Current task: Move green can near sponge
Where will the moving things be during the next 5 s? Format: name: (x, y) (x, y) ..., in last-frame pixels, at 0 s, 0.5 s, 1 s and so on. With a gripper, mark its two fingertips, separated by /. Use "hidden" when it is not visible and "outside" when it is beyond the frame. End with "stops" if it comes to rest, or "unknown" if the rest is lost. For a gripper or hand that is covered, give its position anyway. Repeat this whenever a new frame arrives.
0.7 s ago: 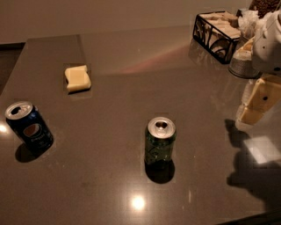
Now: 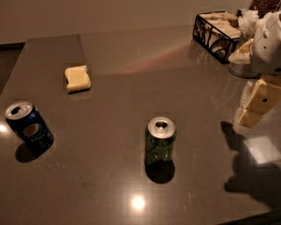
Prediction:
green soda can: (160, 143) (160, 143) (160, 143) (160, 143) (160, 143) (160, 143) (159, 141) (155, 119) (143, 97) (126, 80) (106, 72)
robot gripper: (229, 59)/(237, 131) (211, 76)/(226, 152) (188, 86)/(203, 166) (165, 92)/(178, 174) (154, 98)/(164, 172) (147, 111)/(153, 163) (146, 117)/(150, 151) (143, 97)/(144, 125) (131, 75)/(130, 99) (114, 57)/(111, 78) (94, 52)/(91, 69)

